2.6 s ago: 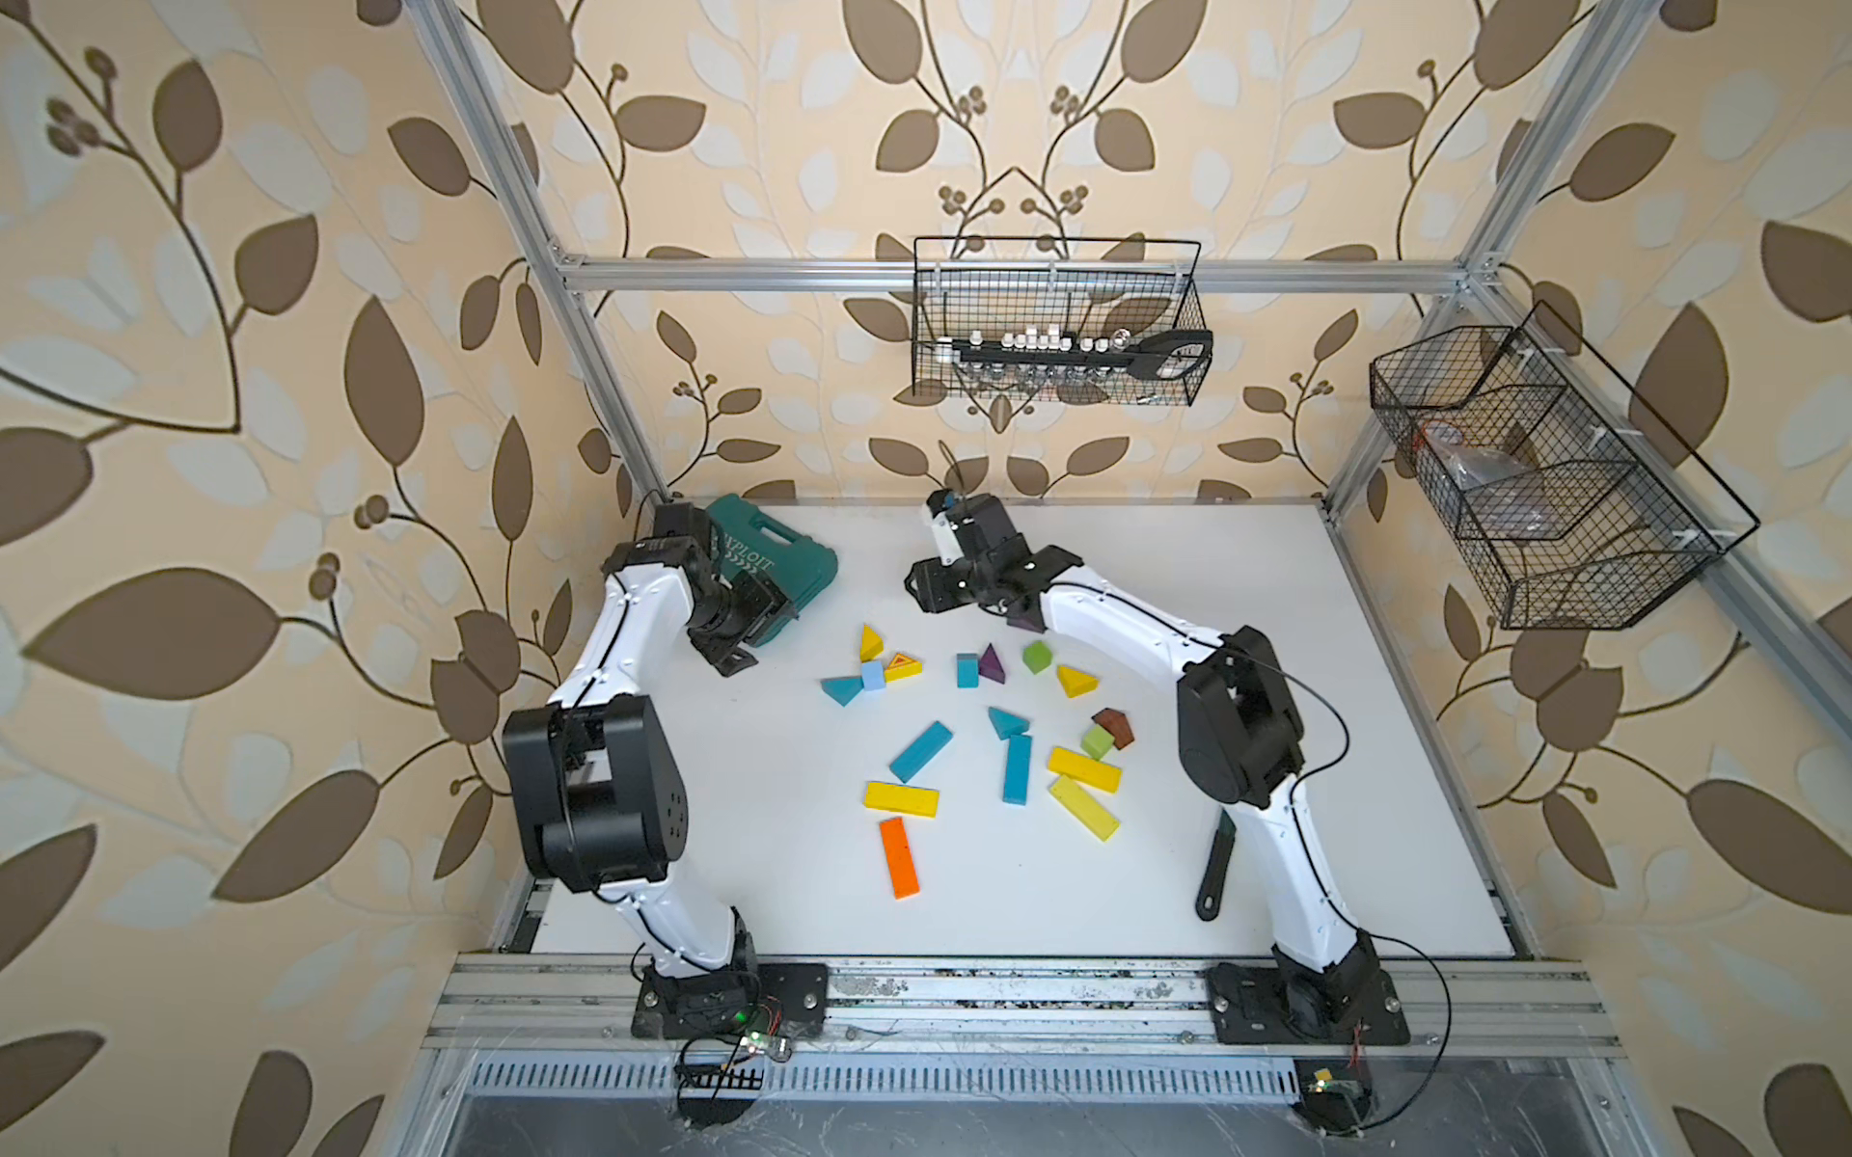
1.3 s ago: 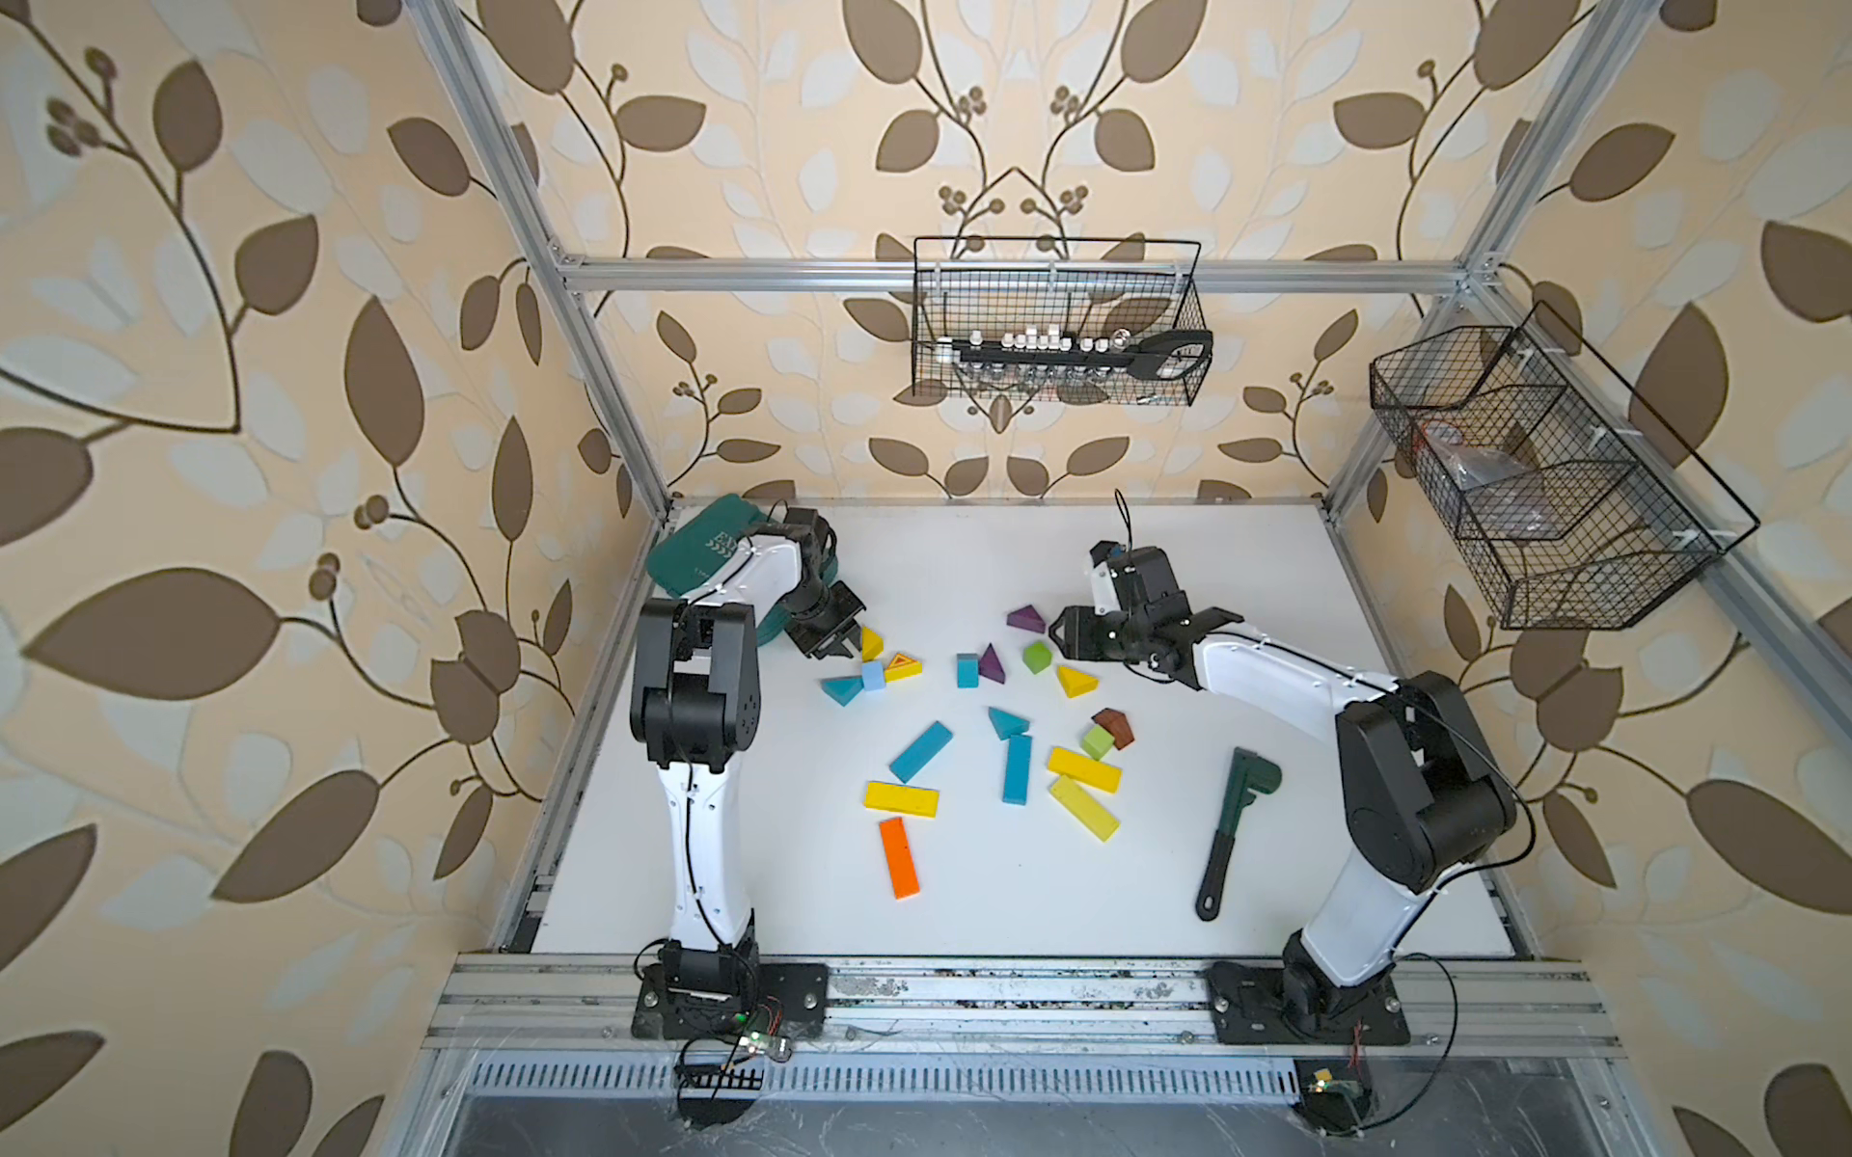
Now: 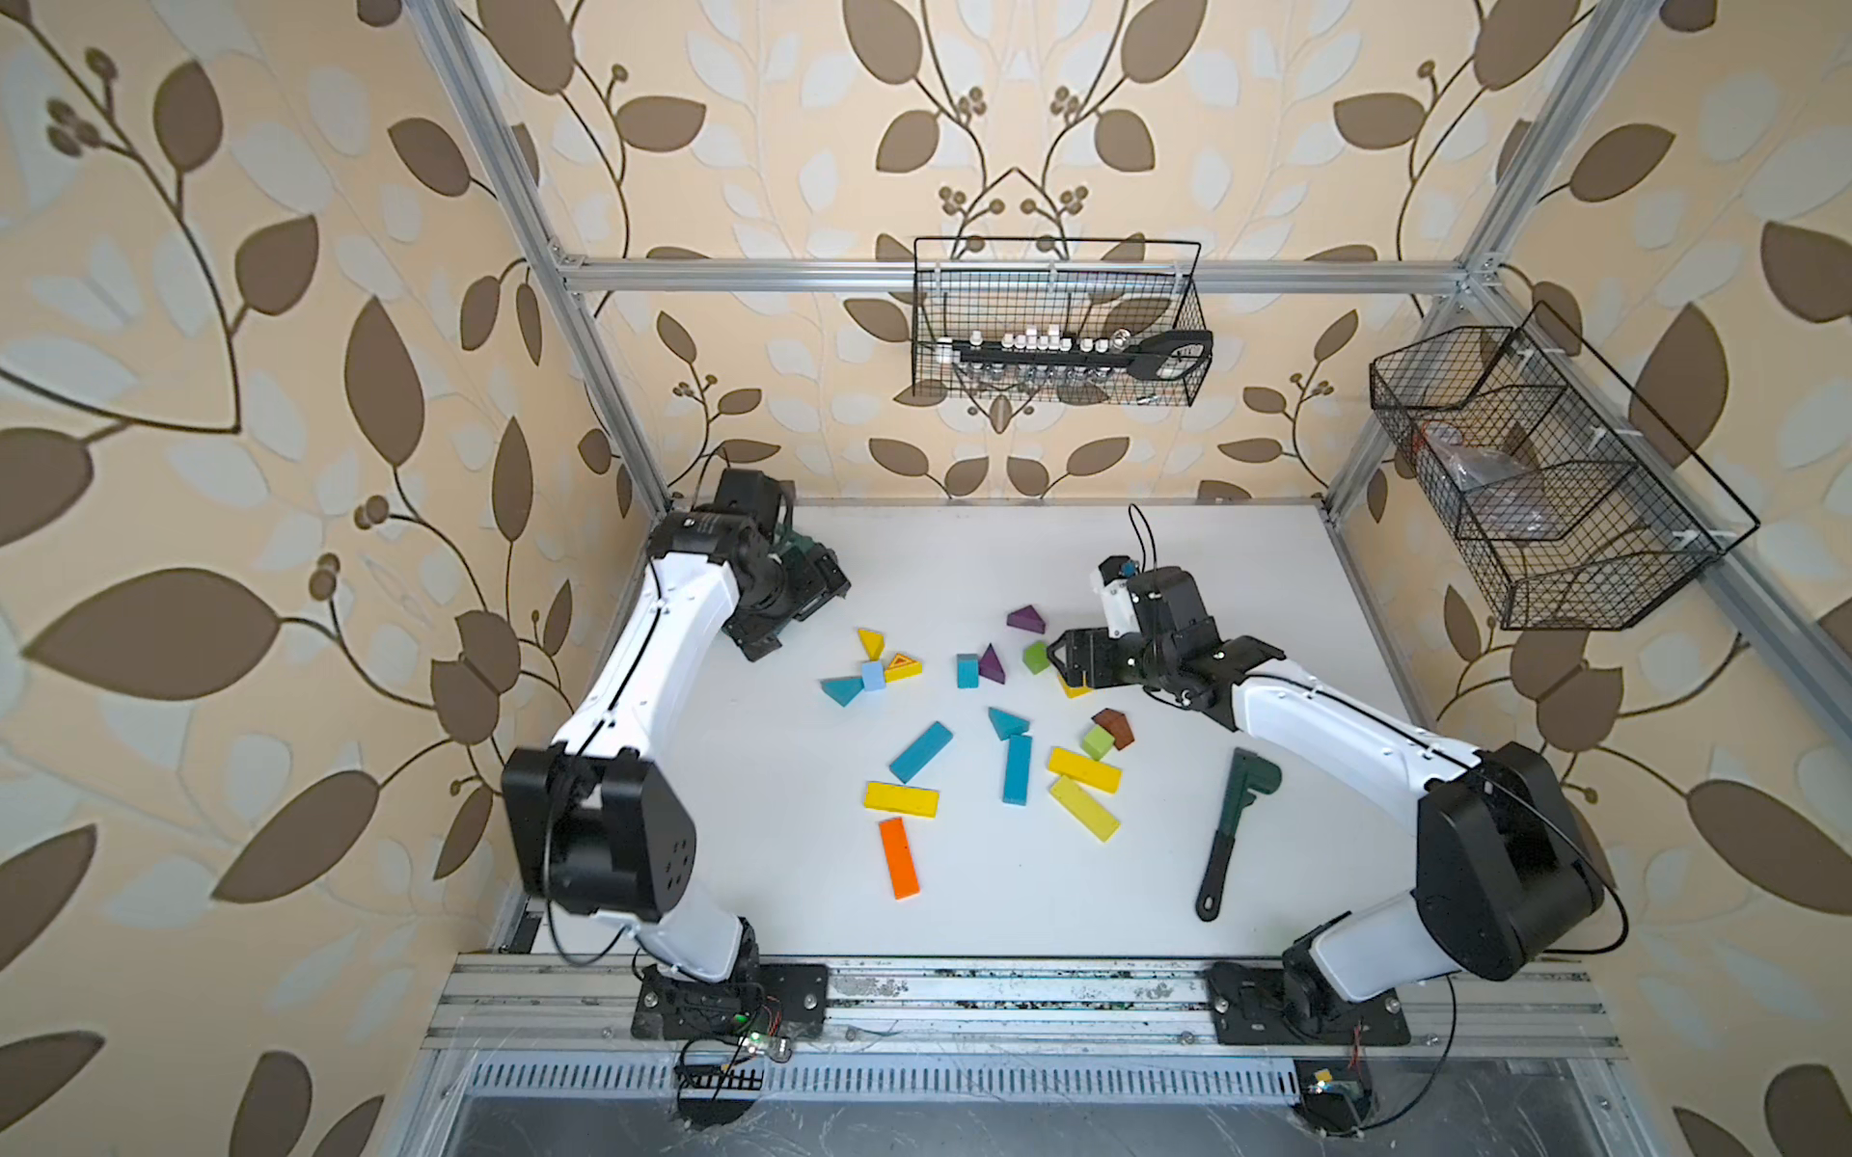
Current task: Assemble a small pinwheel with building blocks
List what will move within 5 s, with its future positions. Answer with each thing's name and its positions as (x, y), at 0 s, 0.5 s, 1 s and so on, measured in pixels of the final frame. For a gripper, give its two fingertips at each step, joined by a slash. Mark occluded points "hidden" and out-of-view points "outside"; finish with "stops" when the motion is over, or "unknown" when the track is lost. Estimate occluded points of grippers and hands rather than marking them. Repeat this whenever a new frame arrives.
long teal block: (920, 752) (920, 752) (920, 752) (920, 752) (918, 750) (887, 738) (880, 729) stops
robot's left gripper: (783, 640)/(843, 594) (828, 794)/(885, 758) (857, 817)/(900, 794) (899, 743)/(951, 732) (890, 764)/(935, 769) (874, 766)/(895, 767) (872, 756)/(895, 754) (873, 752)/(897, 749) (876, 750)/(898, 747) (870, 751)/(902, 747) (850, 787)/(921, 763)
robot's right gripper: (1049, 653)/(1099, 648) (1033, 729)/(1085, 709) (1041, 735)/(1094, 714) (1046, 738)/(1100, 717) stops

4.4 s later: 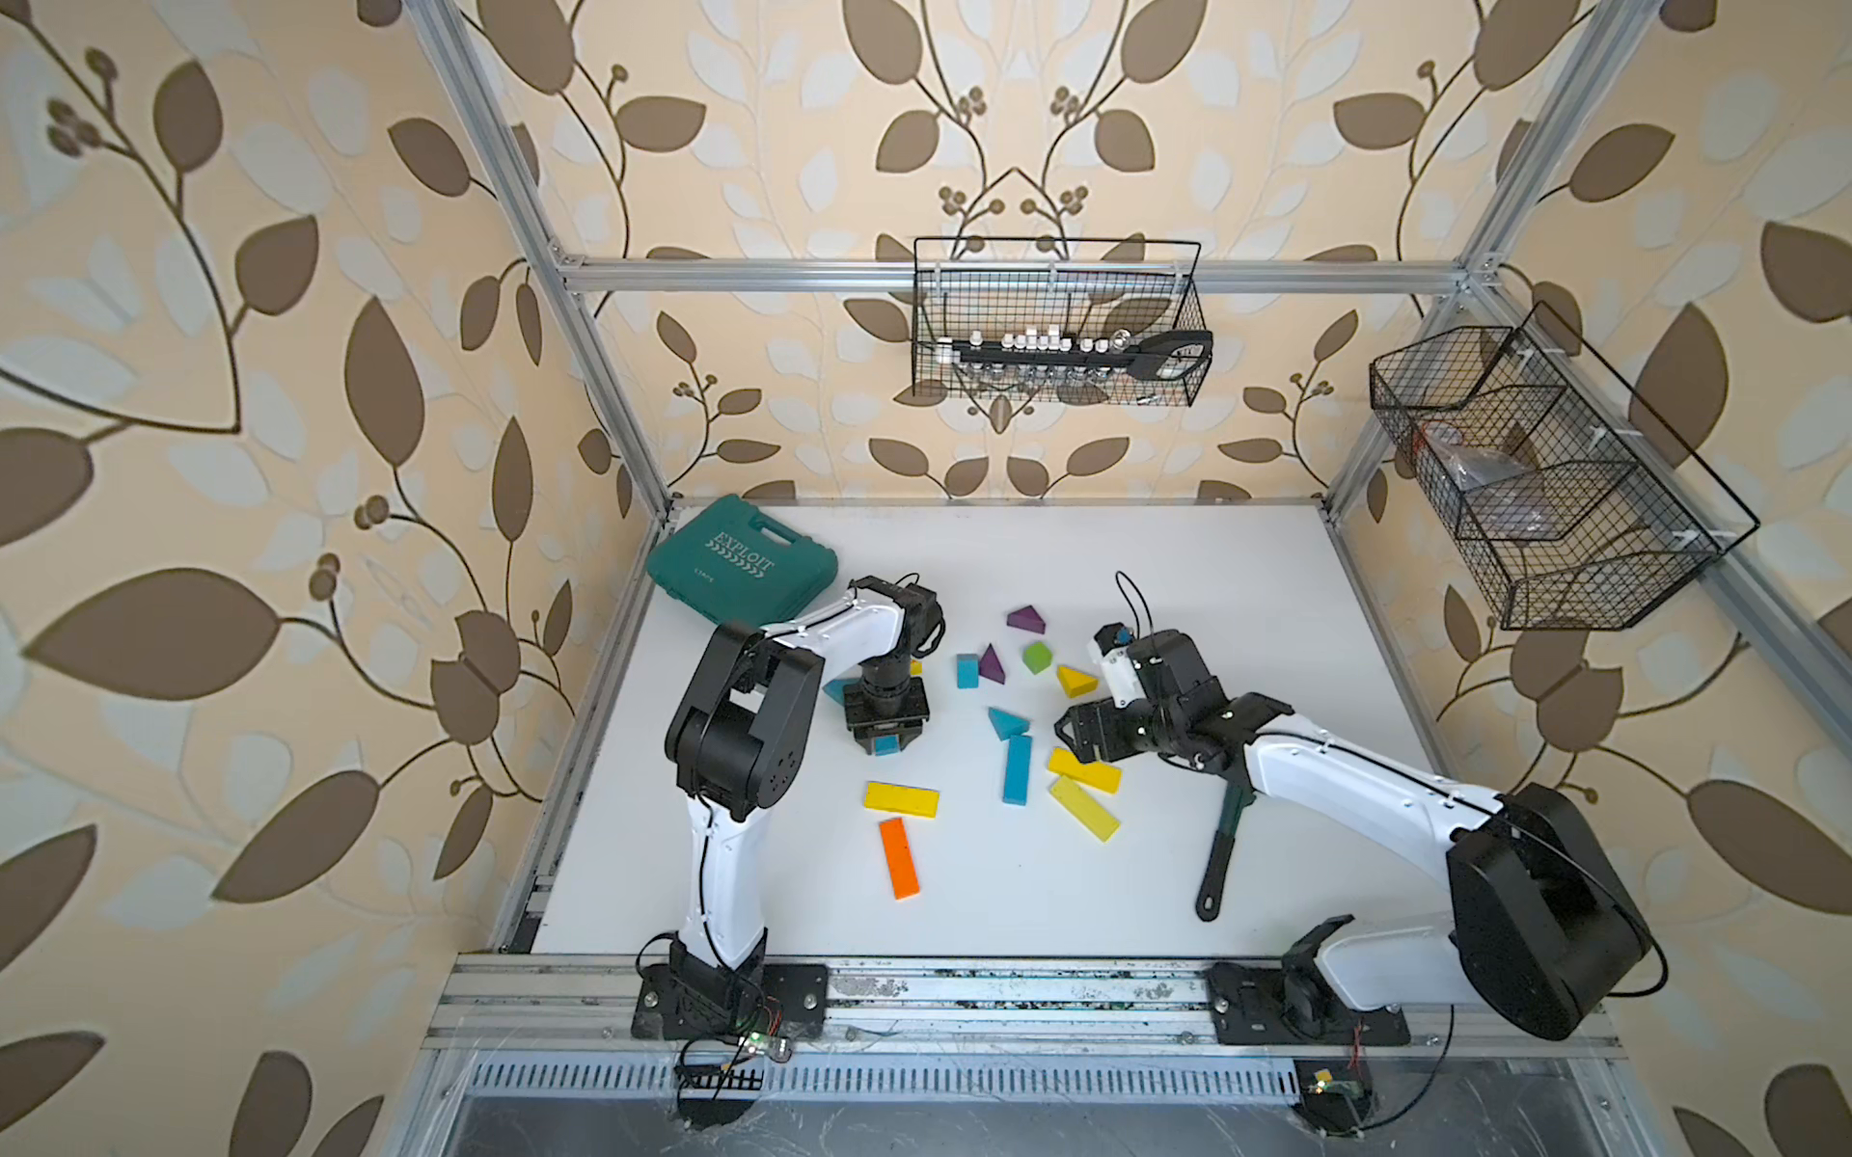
long yellow block: (900, 798) (900, 798) (900, 798) (906, 797) (926, 792) (942, 787) stops
long orange block: (900, 856) (900, 856) (900, 856) (900, 856) (900, 856) (900, 856) (900, 856) (900, 856) (903, 848) (901, 810) (891, 798)
robot's left gripper: (872, 750)/(901, 747) (851, 765)/(921, 748) (861, 831)/(922, 800) (870, 806)/(926, 775) (908, 781)/(938, 768) (939, 762)/(969, 751) (874, 807)/(934, 787) (875, 860)/(919, 845) (889, 858)/(910, 853) (889, 809)/(909, 805) (881, 799)/(902, 796)

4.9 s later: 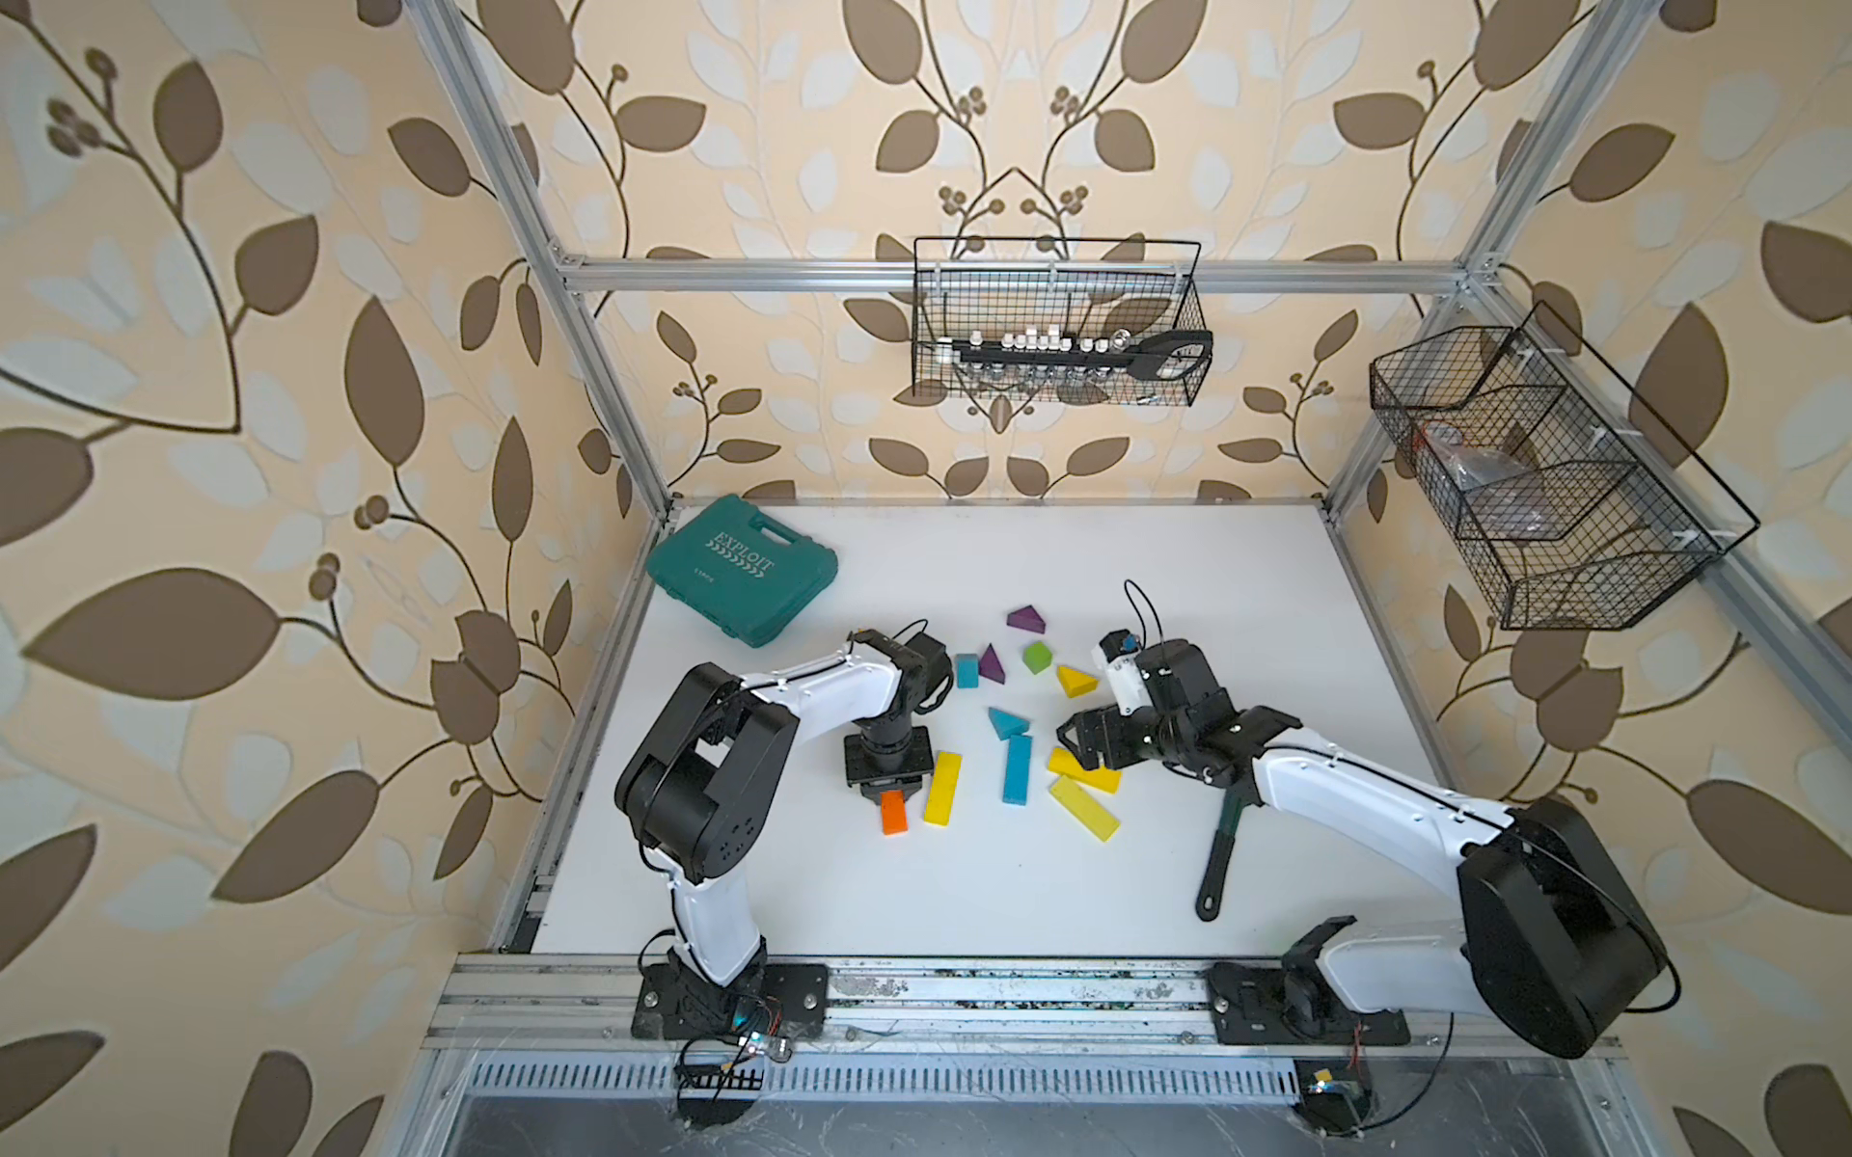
robot's left gripper: (882, 799)/(902, 796) (879, 796)/(901, 793) (877, 793)/(901, 790) (886, 786)/(909, 783) (887, 787)/(907, 784) (884, 788)/(904, 785) (884, 788)/(904, 785) (882, 790)/(904, 786) (877, 791)/(906, 786) (849, 752)/(923, 738) (784, 729)/(860, 707)
robot's right gripper: (1059, 735)/(1112, 720) (1060, 736)/(1113, 721) (1060, 736)/(1113, 721) (1060, 736)/(1113, 721) (1059, 736)/(1112, 722) (1059, 737)/(1112, 722) (1059, 737)/(1112, 722) (1059, 737)/(1112, 722) (1059, 737)/(1112, 722) (1040, 724)/(1090, 707) (944, 686)/(995, 657)

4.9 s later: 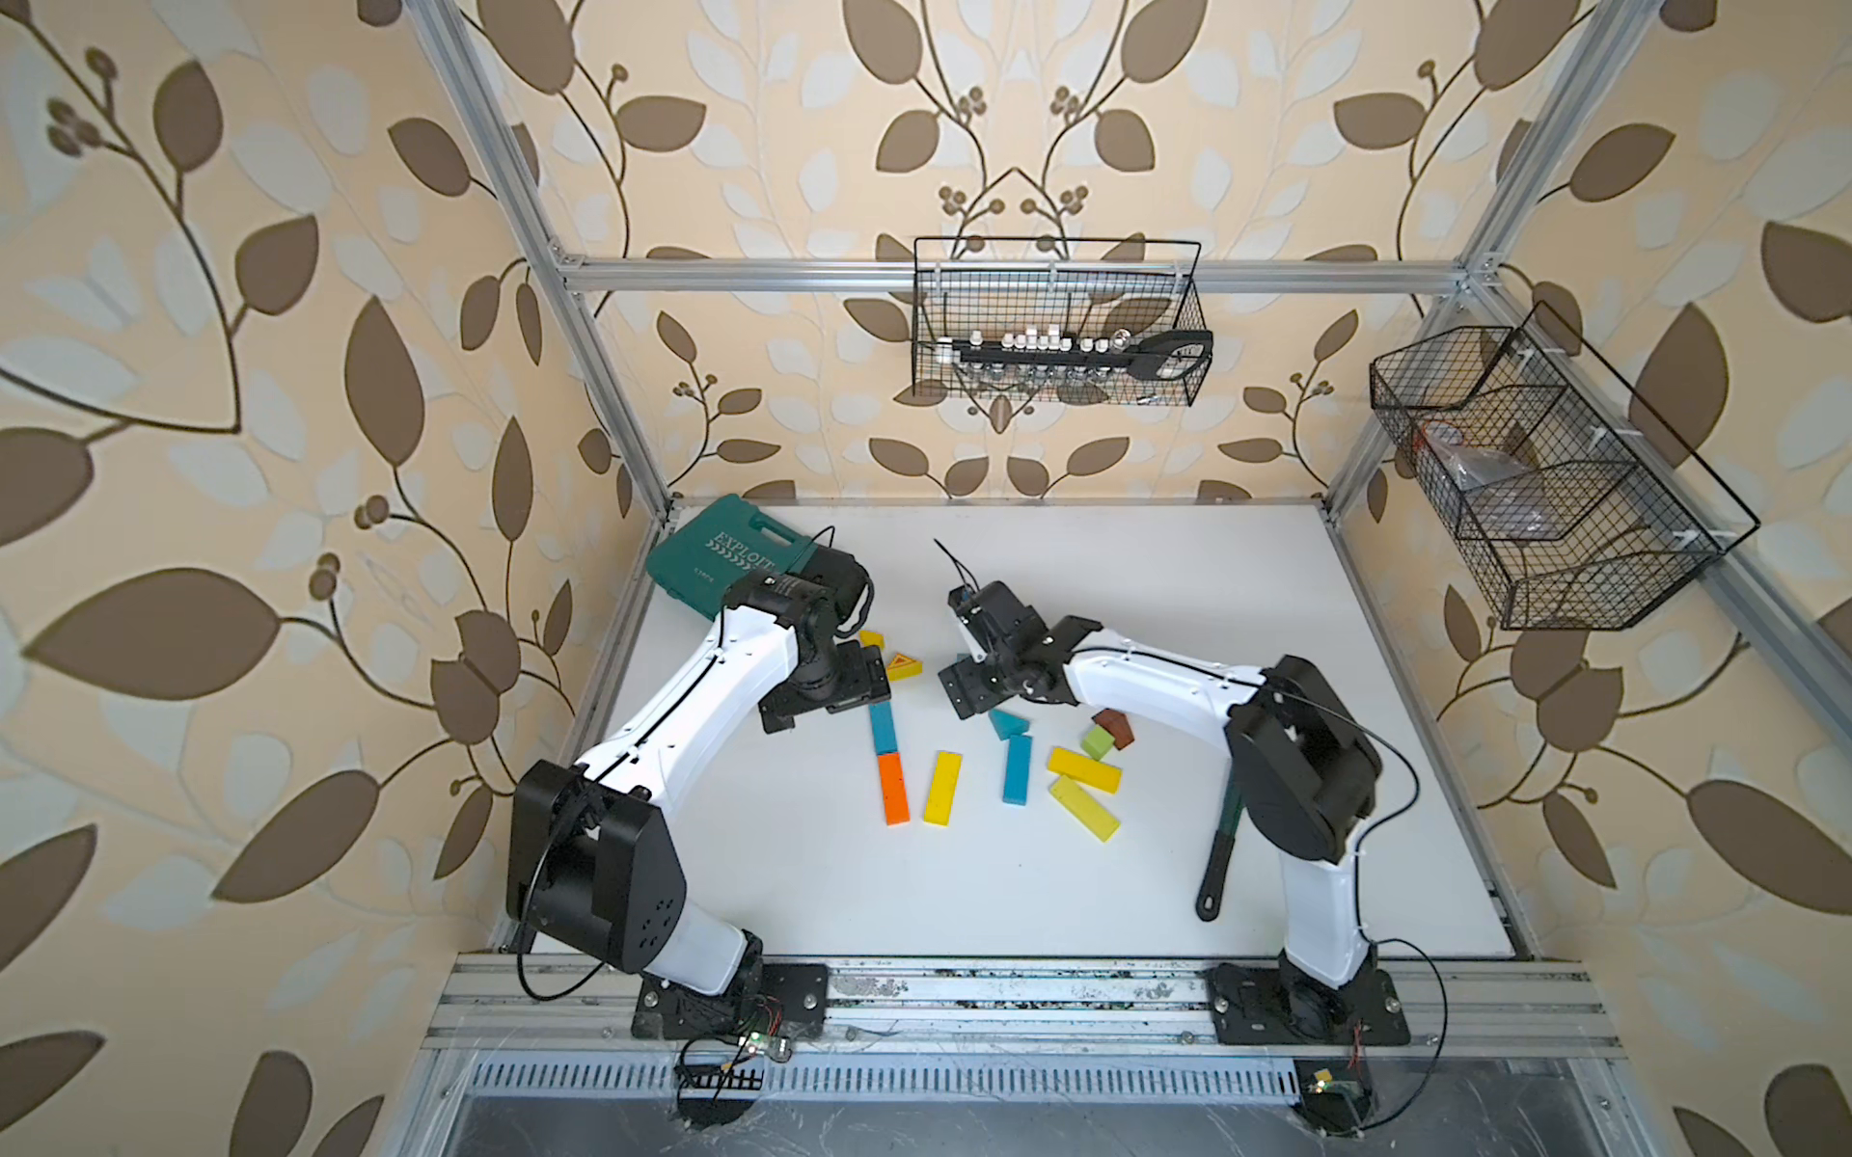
small teal wedge block: hidden hidden hidden (978, 659) (978, 658) hidden hidden hidden (1022, 636) hidden hidden
robot's left gripper: (795, 720)/(871, 698) (783, 734)/(858, 712) (799, 742)/(872, 717) (894, 681)/(959, 666) (943, 659)/(988, 646) (1012, 658)/(1035, 650) (1001, 664)/(1049, 649) (803, 637)/(876, 608) (757, 688)/(836, 669) (747, 695)/(826, 679) (751, 700)/(830, 684)
robot's right gripper: (951, 690)/(1003, 663) (956, 675)/(995, 653) (1029, 678)/(1052, 668) (1048, 662)/(1088, 648) (1101, 666)/(1143, 661) (1117, 661)/(1158, 660) (1094, 661)/(1135, 659) (1065, 657)/(1104, 651) (1063, 647)/(1082, 644) (1046, 634)/(1064, 630) (970, 642)/(988, 639)

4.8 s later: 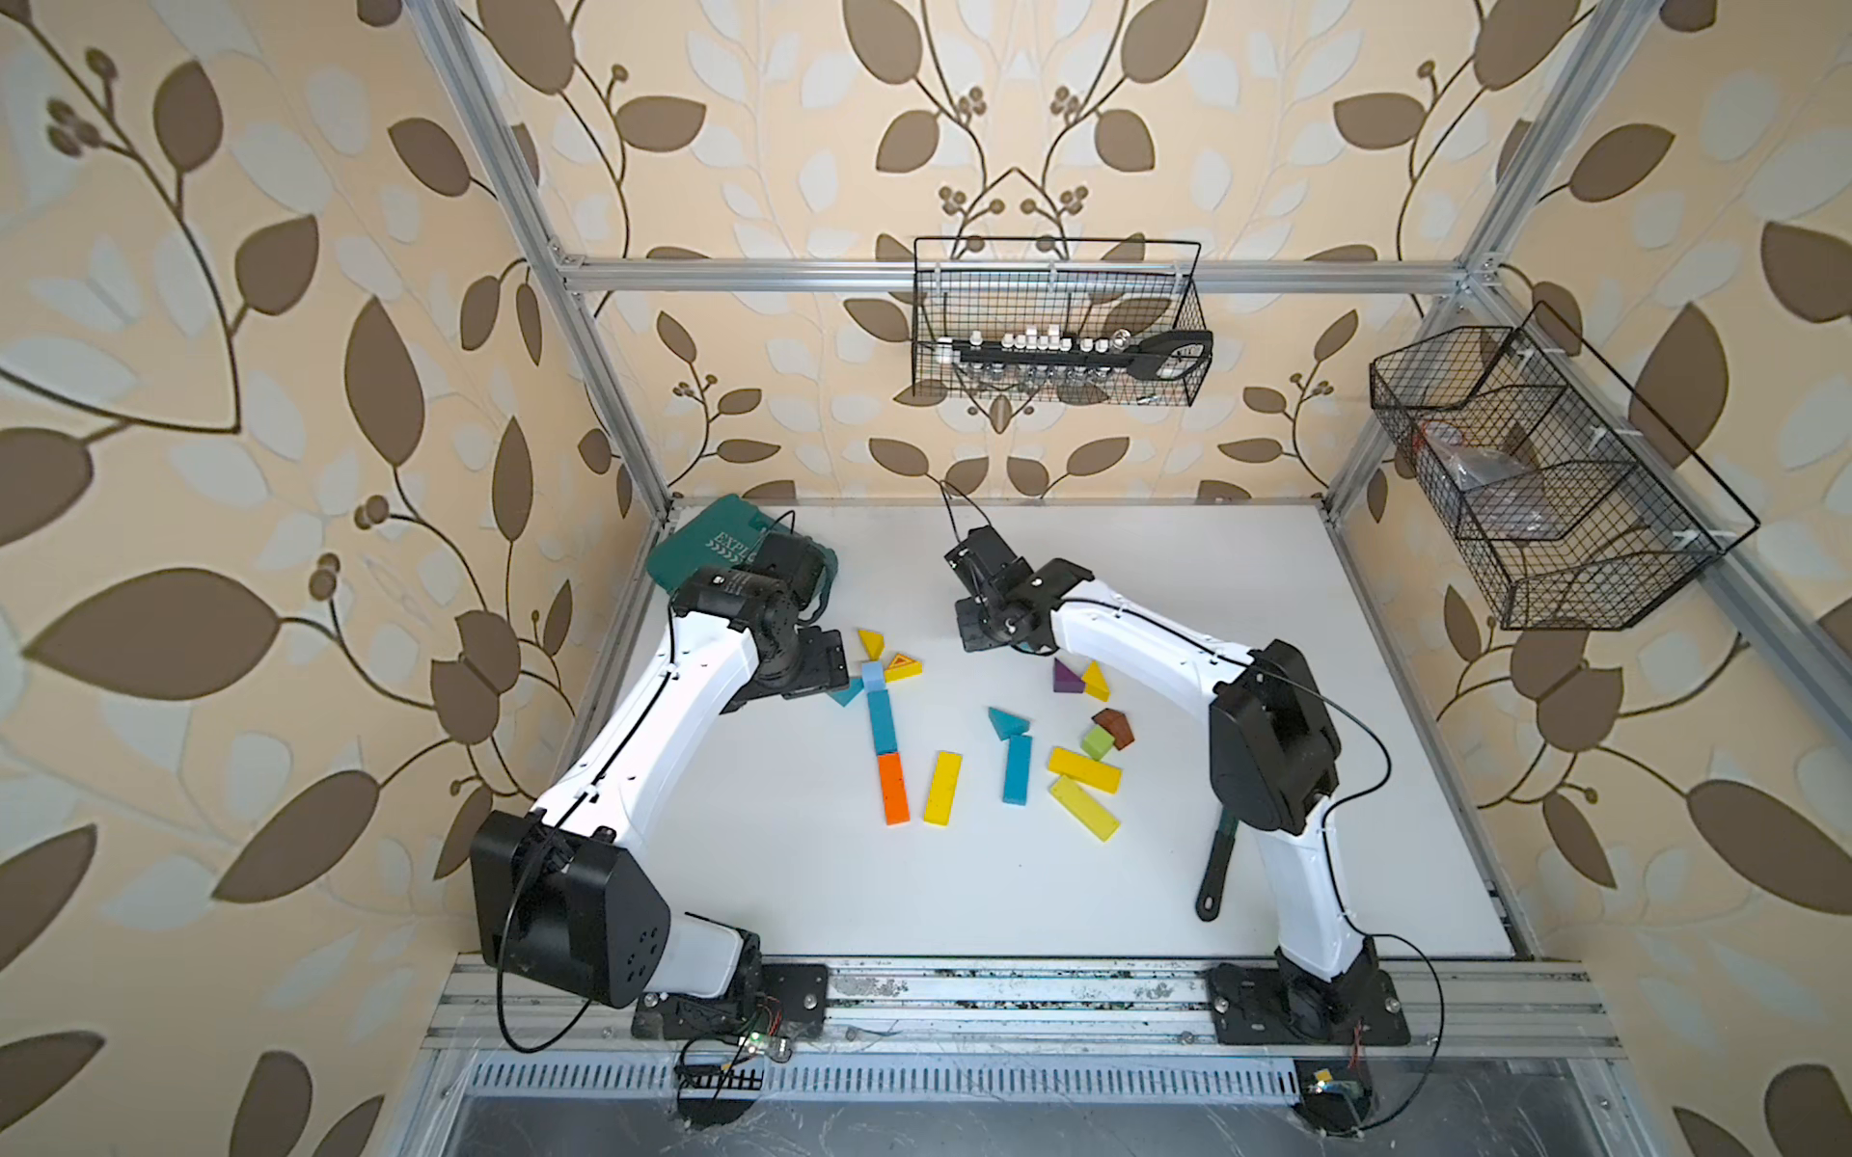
teal triangular block: (1007, 723) (1007, 723) (1007, 723) (1007, 723) hidden hidden hidden hidden hidden (1027, 671) hidden
robot's left gripper: (747, 696)/(827, 679) (752, 701)/(831, 686) (755, 703)/(833, 687) (783, 716)/(859, 695) (821, 721)/(896, 701) (818, 724)/(893, 705) (807, 717)/(883, 703) (796, 714)/(874, 702) (792, 720)/(870, 708) stops
robot's right gripper: (979, 624)/(997, 621) (970, 647)/(988, 644) (957, 649)/(990, 645) (980, 669)/(1020, 660) (981, 727)/(1012, 708) (998, 740)/(1018, 725) (1024, 701)/(1040, 694) (1026, 675)/(1046, 672) (1005, 690)/(1031, 688) (1022, 657)/(1059, 643) (1016, 678)/(1058, 660)

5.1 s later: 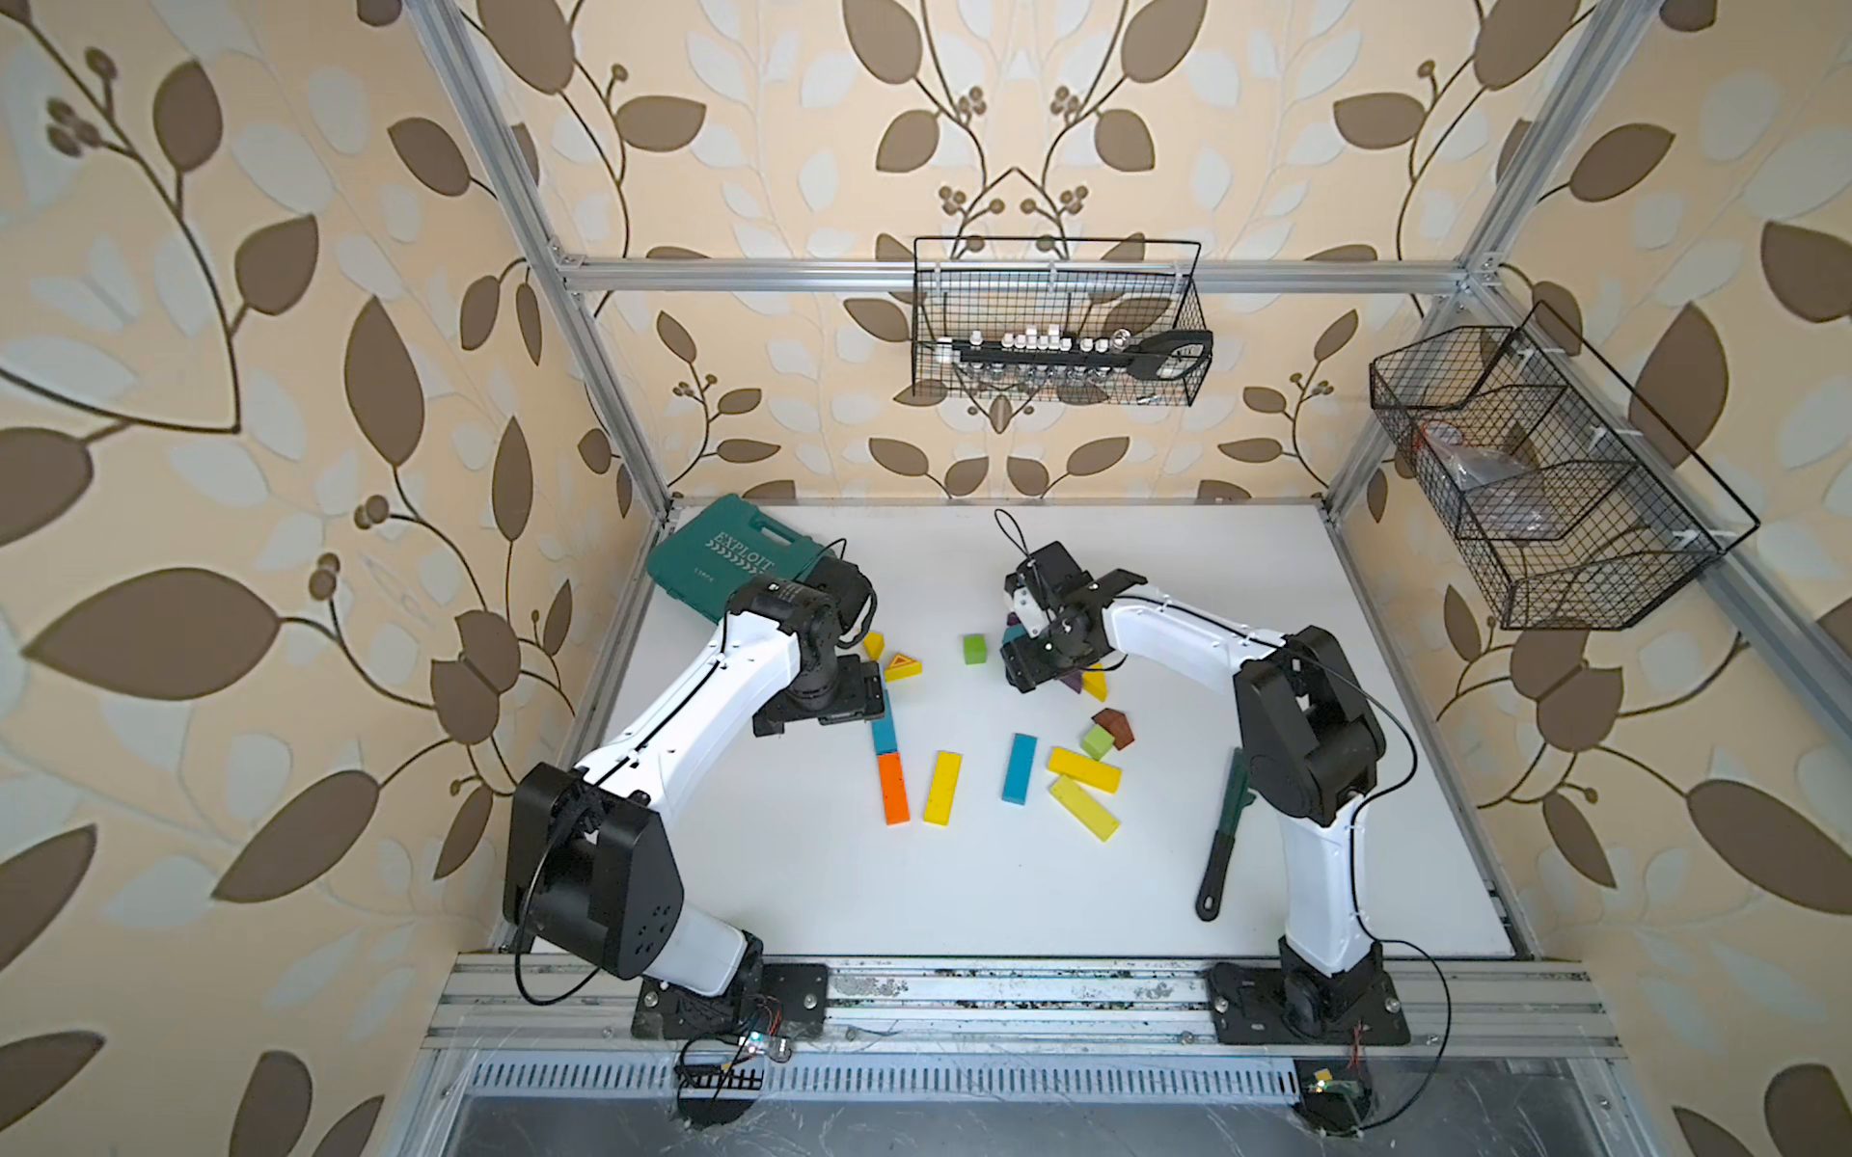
robot's right gripper: (1010, 679)/(1053, 662) (1008, 678)/(1050, 665) (1005, 669)/(1040, 661) (997, 639)/(1032, 634) (1000, 641)/(1035, 636) (995, 647)/(1035, 642) (990, 649)/(1032, 646) (988, 637)/(1030, 640) (974, 634)/(1014, 637) (1010, 639)/(1041, 638) (1012, 663)/(1043, 659)

